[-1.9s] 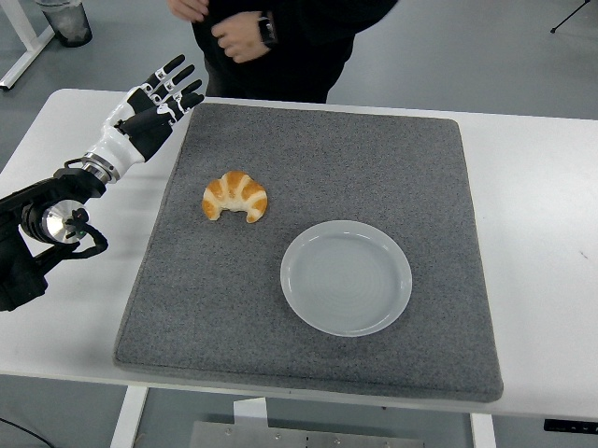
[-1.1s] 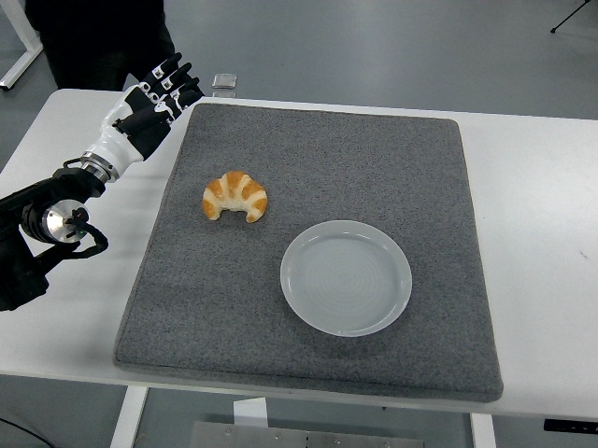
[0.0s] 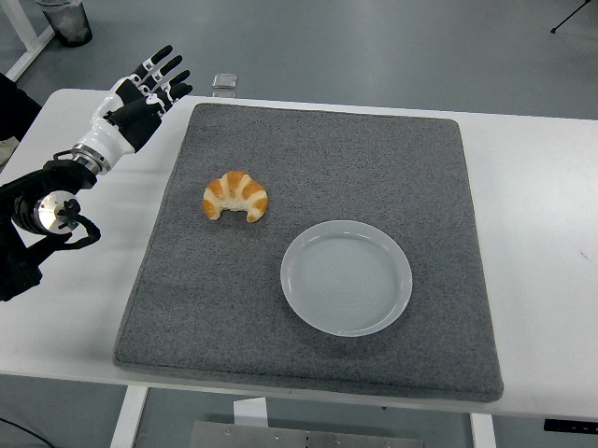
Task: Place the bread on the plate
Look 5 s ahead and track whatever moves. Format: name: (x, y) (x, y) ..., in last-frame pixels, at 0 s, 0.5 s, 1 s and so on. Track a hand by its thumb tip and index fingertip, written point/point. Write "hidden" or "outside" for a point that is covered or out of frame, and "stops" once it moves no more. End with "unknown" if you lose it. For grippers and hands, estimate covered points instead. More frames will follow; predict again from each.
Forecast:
croissant bread: (235, 195) (235, 195) (235, 195) (235, 195) (235, 195) (235, 195) (235, 195) (235, 190) (227, 169) (184, 134) (166, 27)
white and black robot hand: (192, 88)/(171, 47) (190, 14)/(183, 1) (216, 123)/(244, 50) (223, 180)/(256, 117) (232, 208)/(262, 150) (240, 215)/(266, 158) (244, 217)/(269, 164) (247, 210)/(269, 175) (240, 185)/(256, 161) (197, 149)/(212, 125) (181, 46)/(198, 18)

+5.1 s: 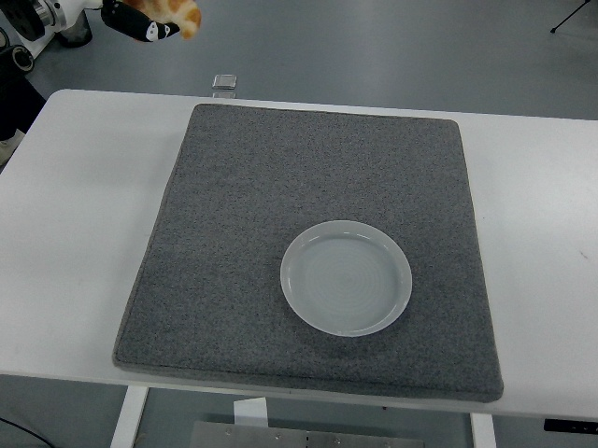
croissant bread: (163, 9) (313, 61) (321, 186) (343, 250) (347, 266) (343, 271) (341, 268) (340, 264) stops
white and black robot hand: (178, 28)/(195, 0) (323, 86)/(356, 57) (330, 203)/(363, 184) (351, 265)/(382, 247) (355, 280)/(384, 263) (351, 285)/(378, 267) (350, 284)/(381, 258) (348, 285)/(393, 233) (347, 273)/(393, 208) (342, 191)/(367, 113) (285, 77)/(278, 9)

